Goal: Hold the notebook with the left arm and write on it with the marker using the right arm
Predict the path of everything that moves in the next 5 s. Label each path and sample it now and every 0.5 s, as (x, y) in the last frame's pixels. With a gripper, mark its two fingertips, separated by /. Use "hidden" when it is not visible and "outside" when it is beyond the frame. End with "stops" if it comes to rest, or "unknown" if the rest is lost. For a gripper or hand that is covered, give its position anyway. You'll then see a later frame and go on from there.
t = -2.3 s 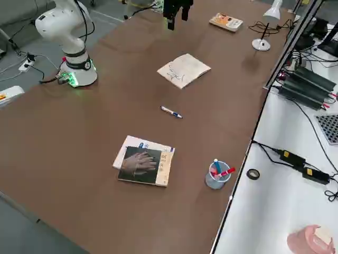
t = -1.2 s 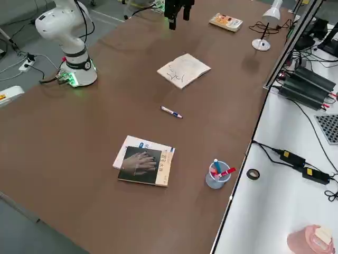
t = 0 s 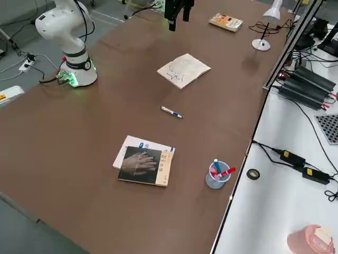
robot's left gripper: outside outside outside (201, 12)/(207, 7) (199, 25)/(205, 20) (197, 36)/(204, 30) (198, 42)/(204, 35) (198, 48)/(204, 42) (195, 54)/(202, 48) (196, 59)/(202, 53) (197, 60)/(203, 54)

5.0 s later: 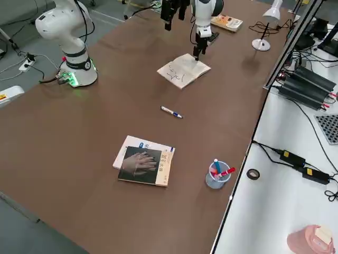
robot's right gripper: (168, 30)/(181, 20) (169, 30)/(181, 20) (169, 30)/(181, 20) (169, 30)/(181, 20) (169, 32)/(180, 22) (168, 36)/(178, 26) (165, 42)/(175, 32) (169, 53)/(178, 42) (173, 68)/(181, 57) (172, 79)/(179, 68) (174, 87)/(180, 76)

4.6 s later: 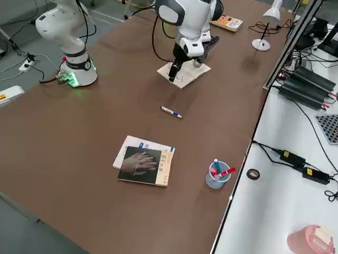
robot's right gripper: (172, 81)/(179, 70) (174, 89)/(180, 77) (173, 97)/(179, 86) (168, 106)/(175, 94) (167, 108)/(174, 97) (168, 112)/(175, 101) (168, 114)/(175, 103) (168, 114)/(175, 103) (168, 116)/(175, 105) stops

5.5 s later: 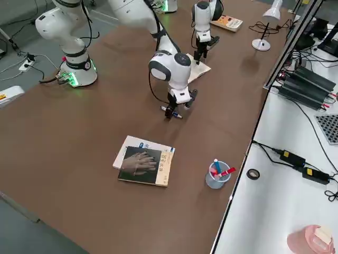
robot's right gripper: (170, 118)/(176, 107) (171, 118)/(175, 111) (172, 118)/(174, 114) (173, 117)/(174, 115) (173, 117)/(175, 115) (175, 114)/(176, 112) (182, 100)/(184, 98) (191, 80)/(194, 79) (195, 71)/(198, 70) (193, 63)/(195, 61) (186, 63)/(189, 62)

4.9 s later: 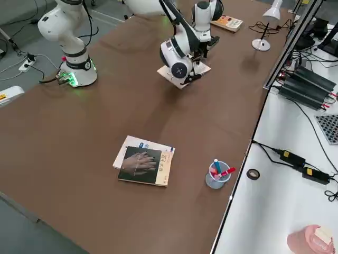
robot's right gripper: (188, 63)/(190, 62) (179, 65)/(182, 64) (180, 70)/(182, 70) (181, 67)/(183, 67) (179, 62)/(181, 61) (178, 60)/(181, 60) (179, 61)/(181, 61) (179, 58)/(181, 58) (177, 60)/(179, 60) (176, 63)/(179, 63) (176, 64)/(178, 63)

